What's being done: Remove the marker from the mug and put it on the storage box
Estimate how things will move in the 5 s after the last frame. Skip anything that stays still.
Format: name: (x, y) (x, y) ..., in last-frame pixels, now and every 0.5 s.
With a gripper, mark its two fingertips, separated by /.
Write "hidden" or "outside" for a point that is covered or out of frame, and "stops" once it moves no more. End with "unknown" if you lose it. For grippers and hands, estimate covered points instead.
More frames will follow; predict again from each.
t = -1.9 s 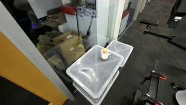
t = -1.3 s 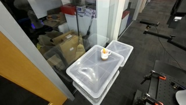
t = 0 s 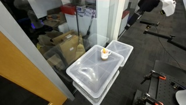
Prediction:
gripper: (132, 24)/(126, 29) (126, 24)/(120, 29) (124, 28)/(117, 32) (121, 32)/(114, 36) (119, 36)/(113, 40) (117, 40)/(111, 44) (117, 43)/(111, 46) (117, 43)/(111, 47) (115, 44)/(109, 48) (112, 45)/(106, 49) (109, 46)/(104, 49)

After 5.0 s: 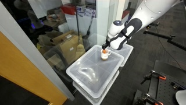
gripper: (109, 46)/(104, 49) (107, 47)/(103, 50) (107, 49)/(103, 51) (107, 49)/(103, 51) (106, 49)/(103, 51) (105, 50)/(103, 51) (105, 50)/(103, 51) (105, 50)/(104, 51) (105, 50)/(104, 51) (105, 48)/(104, 49) (105, 46)/(103, 46)

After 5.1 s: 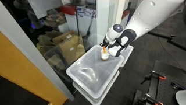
orange marker: (105, 50) (104, 49) (101, 50) (100, 52) (94, 53) (91, 54) (90, 55) (89, 57) stops
gripper: (105, 45)/(103, 46) (104, 44)/(102, 45) (101, 45)/(100, 46) (100, 48)/(98, 49) (93, 48)/(91, 49) (90, 50)/(88, 51) (89, 52)/(88, 53) (88, 52)/(87, 53) (89, 50)/(85, 53) (89, 48)/(84, 53) (89, 48)/(84, 53)

